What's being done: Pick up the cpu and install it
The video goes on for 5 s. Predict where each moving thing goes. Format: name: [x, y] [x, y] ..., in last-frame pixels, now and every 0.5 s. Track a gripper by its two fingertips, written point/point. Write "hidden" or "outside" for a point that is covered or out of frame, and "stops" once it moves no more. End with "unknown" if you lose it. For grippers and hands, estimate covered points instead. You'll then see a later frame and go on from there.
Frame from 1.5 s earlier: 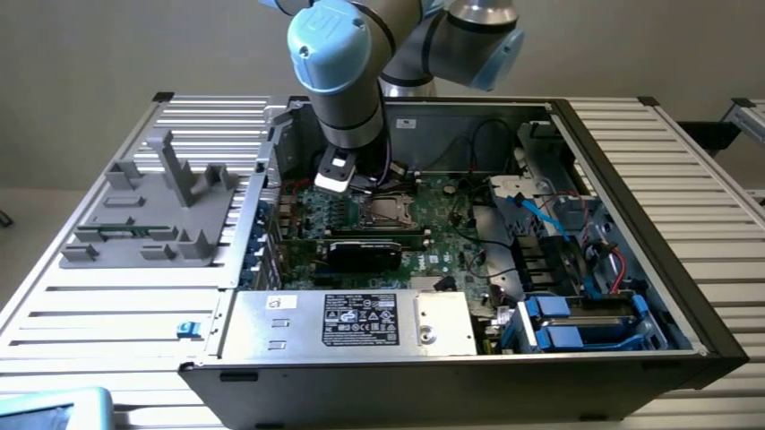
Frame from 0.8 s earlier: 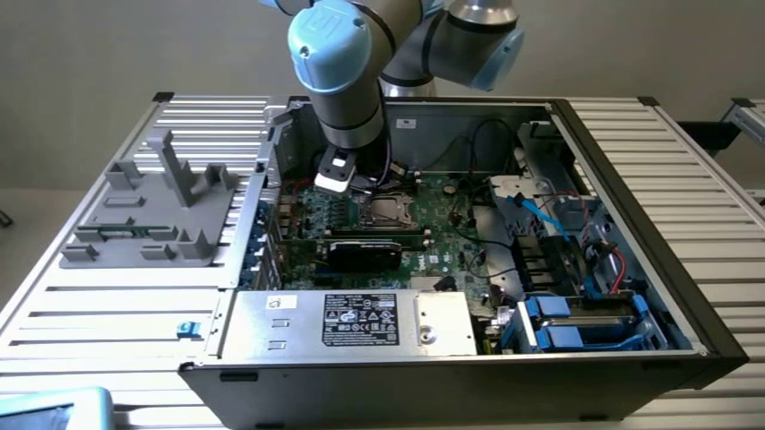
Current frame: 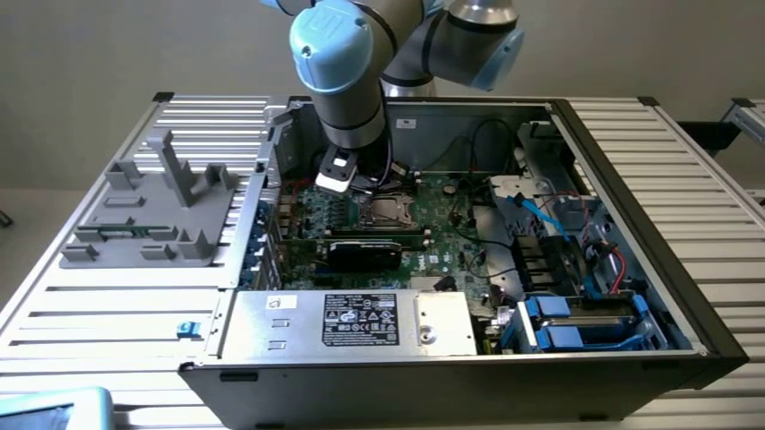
gripper: [374, 190]/[375, 191] [375, 191]/[376, 191] [377, 191]/[378, 191] [378, 191]/[379, 191] [380, 191]/[381, 191] [382, 191]/[383, 192] [383, 191]/[384, 192] [385, 191]/[386, 191] stops

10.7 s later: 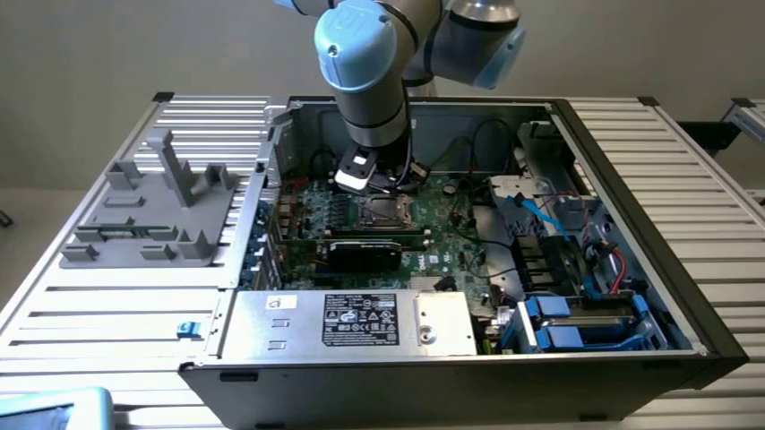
gripper: [394, 190]/[395, 190] [394, 190]/[395, 190] [395, 182]/[396, 183] [396, 172]/[396, 172] [396, 165]/[397, 165] [393, 172]/[394, 172] [386, 180]/[387, 180] [377, 184]/[378, 185] [373, 185]/[374, 185] [371, 182]/[372, 182] [371, 173]/[372, 174]

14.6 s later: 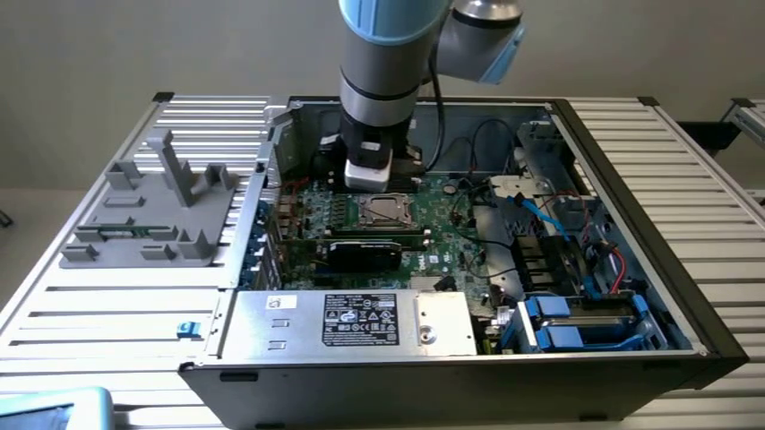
gripper: [366, 185]/[367, 185] [366, 190]/[367, 191] [367, 196]/[368, 196] [368, 202]/[369, 202] [367, 206]/[368, 206] [366, 210]/[367, 210] [363, 213]/[364, 213] stops

